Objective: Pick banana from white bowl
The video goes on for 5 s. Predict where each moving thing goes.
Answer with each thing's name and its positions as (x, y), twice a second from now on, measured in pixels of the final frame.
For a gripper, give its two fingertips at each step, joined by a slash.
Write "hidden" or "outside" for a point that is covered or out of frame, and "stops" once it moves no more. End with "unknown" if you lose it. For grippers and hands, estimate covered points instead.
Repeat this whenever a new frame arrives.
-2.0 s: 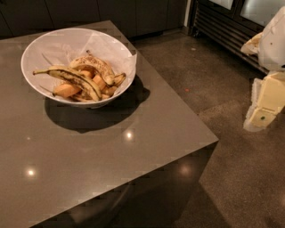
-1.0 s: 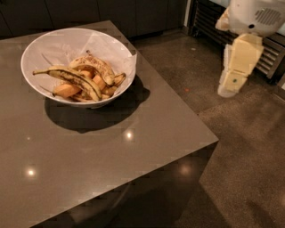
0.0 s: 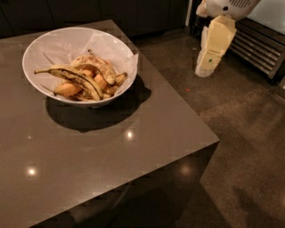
robot gripper with yellow fingers: (202, 75)/(199, 14) (185, 70)/(181, 12) (168, 64)/(164, 10) (154, 60)/(151, 8) (148, 58)/(146, 6) (133, 56)/(133, 8) (118, 54)/(120, 10) (108, 58)/(114, 16) (96, 63)/(107, 24) (88, 68)/(103, 31) (87, 70)/(106, 36)

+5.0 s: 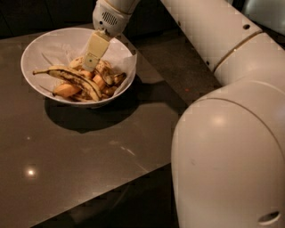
robot gripper with yellow fingers: (87, 70)/(106, 36) (92, 70)/(117, 39) (97, 72)/(126, 45) (99, 73)/(134, 54) (97, 71)/(126, 53) (93, 69)/(114, 52) (89, 66)/(103, 50) (86, 67)/(101, 53) (85, 69)/(100, 55) (87, 70)/(102, 58) (89, 70)/(101, 60)

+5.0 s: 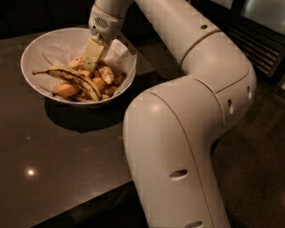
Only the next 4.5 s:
brown-spotted banana: (94, 67) (95, 67) (94, 66) (105, 57) (109, 57) (110, 65) (114, 80) (116, 81) (124, 83) (127, 87)
robot gripper with yellow fingers: (89, 70)/(101, 60) (90, 70)/(99, 60) (89, 69)/(98, 59) (101, 59)/(109, 50) (105, 59)/(113, 50) (107, 68)/(115, 58) (111, 83)/(119, 73) (114, 84)/(121, 74) (123, 87)/(130, 77) (125, 91)/(132, 81)

